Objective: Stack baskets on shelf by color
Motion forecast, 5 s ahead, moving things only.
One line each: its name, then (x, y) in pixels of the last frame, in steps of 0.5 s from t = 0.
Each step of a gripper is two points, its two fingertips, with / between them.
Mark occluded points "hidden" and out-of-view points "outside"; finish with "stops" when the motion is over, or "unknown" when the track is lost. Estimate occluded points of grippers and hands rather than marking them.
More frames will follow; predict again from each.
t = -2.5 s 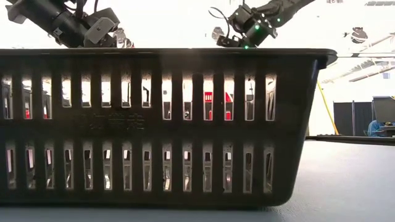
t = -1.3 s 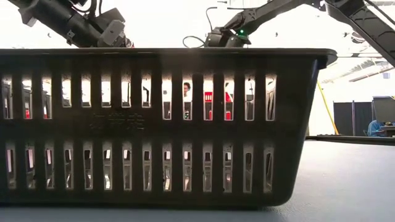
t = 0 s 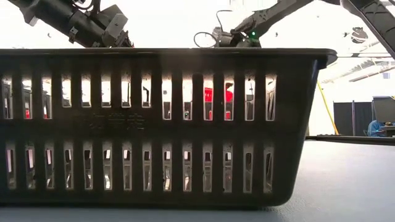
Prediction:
red slotted basket: (214, 99) (214, 102) (213, 102) (212, 101) (208, 98) (205, 95) (211, 95) (212, 99) (212, 100) (212, 99) (212, 97)
robot's left gripper: (140, 71)/(146, 66) (140, 71)/(146, 66) (139, 73)/(145, 68) (138, 73)/(143, 68) (139, 74)/(145, 70) (139, 74)/(145, 69) (139, 75)/(145, 70) (137, 77)/(143, 72) (133, 82)/(139, 78) stops
robot's right gripper: (214, 97)/(214, 97) (214, 96)/(214, 98) (208, 75)/(208, 76) (216, 98)/(216, 98) (212, 89)/(212, 89) (216, 88)/(216, 88) (217, 95)/(217, 95) (215, 94)/(216, 95) (209, 77)/(211, 78) (210, 86)/(211, 86) (211, 91)/(211, 91)

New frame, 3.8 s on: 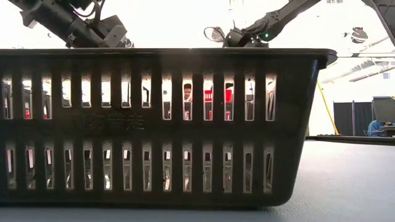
red slotted basket: (212, 101) (212, 99) (212, 97) (212, 96) (206, 95) (204, 95) (208, 95) (210, 96) (207, 98) (208, 103) (208, 109)
robot's right gripper: (210, 89)/(212, 92) (208, 75)/(209, 76) (210, 94)/(211, 94) (213, 84)/(213, 84) (215, 70)/(215, 70) (209, 78)/(209, 78) (212, 83)/(212, 83) (209, 81)/(209, 81) (210, 79)/(210, 79) (210, 89)/(210, 89) (208, 88)/(209, 93)

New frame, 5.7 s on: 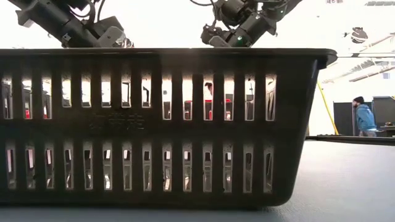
black slotted basket: (154, 127) (154, 127) (154, 127) (154, 127) (154, 127) (154, 127) (154, 127) (154, 127) (154, 127) (153, 119) (145, 80)
robot's left gripper: (131, 84)/(136, 80) (131, 82)/(136, 78) (131, 83)/(136, 79) (131, 82)/(136, 79) (131, 82)/(136, 78) (123, 89)/(127, 85) (119, 94)/(126, 88) (134, 86)/(140, 80) (137, 88)/(144, 83) (132, 96)/(135, 91) (135, 94)/(139, 88)
robot's right gripper: (198, 83)/(200, 85) (199, 104)/(200, 105) (203, 105)/(203, 106) (202, 100)/(202, 100) (196, 93)/(196, 94) (185, 61)/(185, 65) (187, 71)/(189, 73) (203, 77)/(197, 76) (216, 56)/(209, 55) (244, 47)/(212, 40) (258, 141)/(222, 123)

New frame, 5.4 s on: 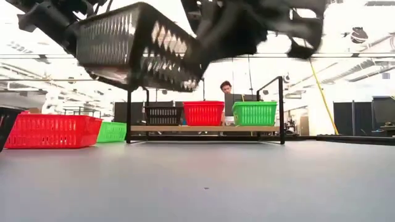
black slotted basket: (139, 49) (163, 54) (167, 77) (169, 93) (168, 95) (168, 108) (168, 113) stops
red slotted basket: (204, 113) (204, 113) (205, 113) (209, 113) stops
red slotted basket: (204, 115) (204, 115) (205, 115) (209, 115) stops
robot's left gripper: (134, 91)/(137, 88) (138, 72)/(144, 71) (140, 83)/(145, 82) (139, 86)/(143, 84) (141, 83)/(146, 80) (145, 75)/(149, 74) (145, 71)/(150, 71) (149, 62)/(154, 62) (151, 54)/(156, 53) stops
robot's right gripper: (185, 61)/(184, 60) (173, 49)/(173, 49) (165, 80)/(165, 80) (172, 95)/(172, 95) (169, 97)/(169, 97) (167, 98)/(167, 98) (164, 97)/(167, 96) (164, 106)/(167, 105) (163, 105)/(164, 105) (168, 109)/(168, 109) (163, 96)/(163, 96)

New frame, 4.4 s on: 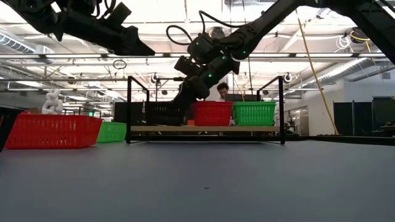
robot's left gripper: (151, 55)/(156, 55) (151, 56)/(156, 55) (137, 54)/(142, 54) (113, 70)/(118, 69) (102, 74)/(109, 75) (109, 65)/(116, 67) (109, 68)/(116, 68) (97, 80)/(104, 82) (98, 80)/(105, 81) (93, 96)/(100, 94) (105, 78)/(109, 71)
robot's right gripper: (168, 109)/(168, 109) (163, 101)/(163, 101) (164, 75)/(163, 79) (141, 56)/(141, 57) (138, 27)/(140, 28) (90, 92)/(93, 89) (91, 127)/(91, 116) (94, 125)/(91, 112) (84, 114)/(78, 101) (53, 83)/(40, 66) outside

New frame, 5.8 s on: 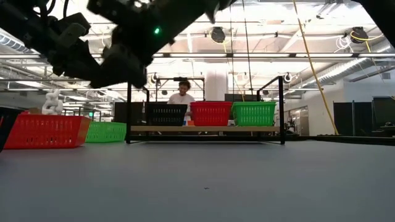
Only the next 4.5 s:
robot's left gripper: (104, 81)/(108, 77) (97, 90)/(97, 82) (93, 101)/(99, 101) (93, 109)/(100, 111) (92, 126)/(97, 129) (93, 120)/(100, 123) (107, 106)/(112, 107) (106, 119)/(112, 120) (108, 128)/(113, 130) (106, 131)/(109, 132)
robot's right gripper: (92, 82)/(96, 72) (150, 61)/(154, 63) (196, 59)/(199, 66) (199, 69)/(203, 73) (201, 75)/(205, 79) stops

